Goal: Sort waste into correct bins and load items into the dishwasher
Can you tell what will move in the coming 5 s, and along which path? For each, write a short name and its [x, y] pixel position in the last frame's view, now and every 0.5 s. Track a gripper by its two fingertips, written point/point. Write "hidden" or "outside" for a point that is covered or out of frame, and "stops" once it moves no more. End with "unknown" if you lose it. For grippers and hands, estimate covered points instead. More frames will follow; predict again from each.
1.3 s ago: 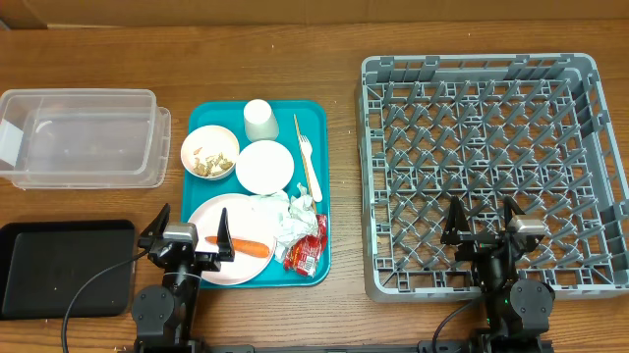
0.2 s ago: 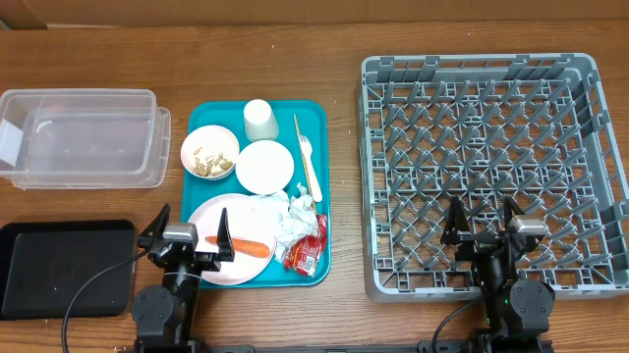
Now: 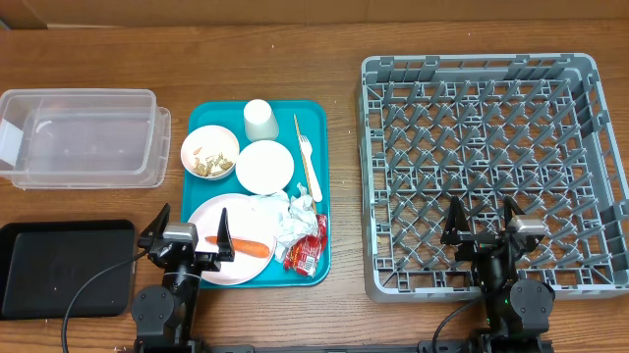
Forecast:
robot's left gripper: [170, 206]/[223, 209] [170, 206]/[223, 209] [204, 200]/[248, 215] [214, 208]/[254, 223] [215, 159]/[263, 152] [220, 177]/[269, 171] [234, 213]/[265, 198] [219, 251]/[259, 219] [217, 258]/[252, 221] [222, 268]/[248, 228] [232, 271]/[250, 232]

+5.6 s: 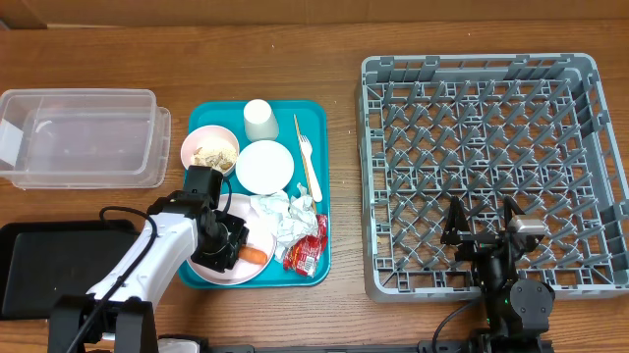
orange carrot: [237, 250] [237, 250] [231, 246] [123, 263] [84, 271] [82, 277] [80, 275] hidden [80, 275] stops
robot's left gripper: [236, 259]/[242, 245] [238, 255]/[241, 248] [229, 251]/[233, 244] [117, 269]/[118, 261] [73, 282]/[71, 274] [82, 294]/[76, 266] [88, 284]/[79, 237] [151, 207]/[165, 173] [224, 152]/[271, 141] [209, 154]/[256, 156] [198, 160]/[243, 167]

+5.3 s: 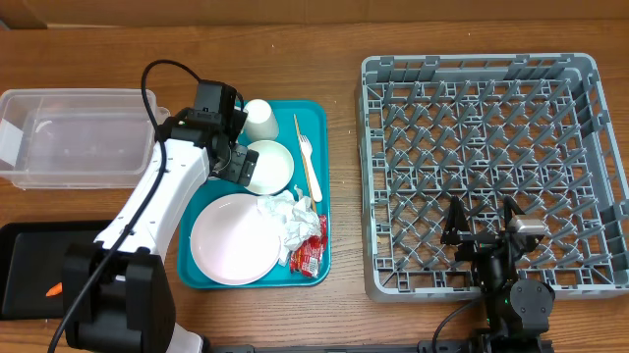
pink bowl: [210, 152] [210, 152] [210, 152] hidden hidden hidden hidden hidden hidden [200, 104] [178, 106]
robot's left gripper: [198, 154]/[243, 169] [196, 154]/[237, 170] [197, 152]/[234, 176] [203, 151]/[232, 186] [209, 152]/[232, 182] [219, 156]/[233, 174] [223, 160]/[234, 172] [229, 165]/[231, 168] [230, 160]/[230, 160] [229, 120]/[229, 120] [197, 92]/[197, 92]

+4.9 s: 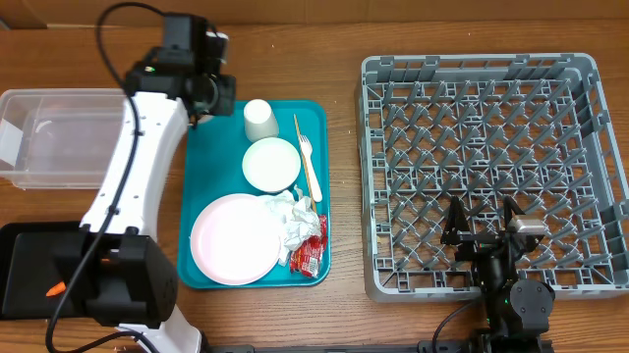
pink bowl: [191, 98] [142, 129] [93, 160] [62, 189] [67, 214] [71, 227] [73, 221] [56, 226] [47, 225] [41, 224] [37, 224]
rice and peanut scraps: hidden hidden hidden [62, 192] [66, 219] [70, 235] [72, 234] [63, 253] [66, 259] stops
robot's left gripper: [217, 97]/[217, 97] [131, 99]/[131, 99] [89, 125]/[89, 124] [64, 158]/[64, 157] [42, 184]/[42, 184] [56, 213]/[56, 213] [57, 202]/[57, 202] [36, 206]/[36, 206] [18, 221]/[18, 221] [10, 216]/[10, 215] [12, 219]/[12, 219]

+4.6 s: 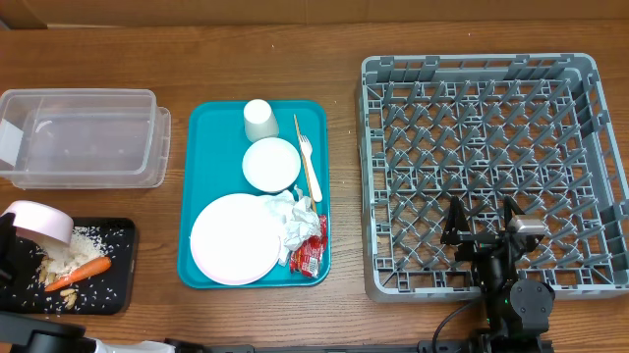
pink bowl: [39, 224] [37, 224] [33, 222] [26, 217] [28, 212] [32, 207] hidden hidden hidden [213, 148] [214, 157]
robot's left gripper: [10, 216]/[10, 215] [9, 218]/[9, 218] [2, 214]/[1, 214] outside [1, 212]/[1, 212] [2, 202]/[1, 202] [12, 186]/[12, 185] [136, 98]/[136, 98] [228, 112]/[228, 112] [240, 149]/[240, 149] [234, 155]/[247, 154]

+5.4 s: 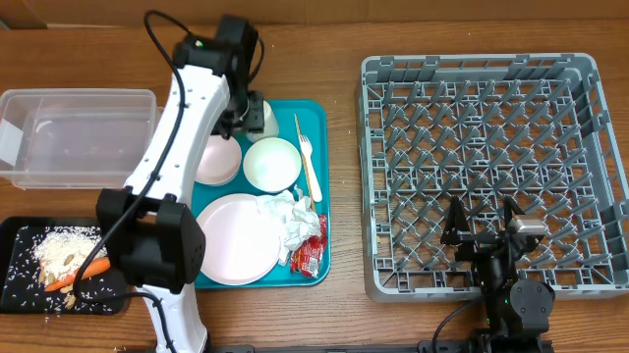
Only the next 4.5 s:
crumpled white napkin: [291, 222] [291, 222] [291, 223] [290, 223] [285, 214] [210, 175] [104, 139] hidden [98, 145] [98, 145]
robot's left gripper: [230, 131]/[255, 130] [248, 139]/[303, 142] [285, 221]/[327, 226] [280, 224]/[304, 223] [285, 230]/[286, 230] [240, 174]/[241, 174] [73, 134]/[79, 127] [75, 123]/[110, 85] [285, 180]/[329, 185] [290, 205]/[325, 213]

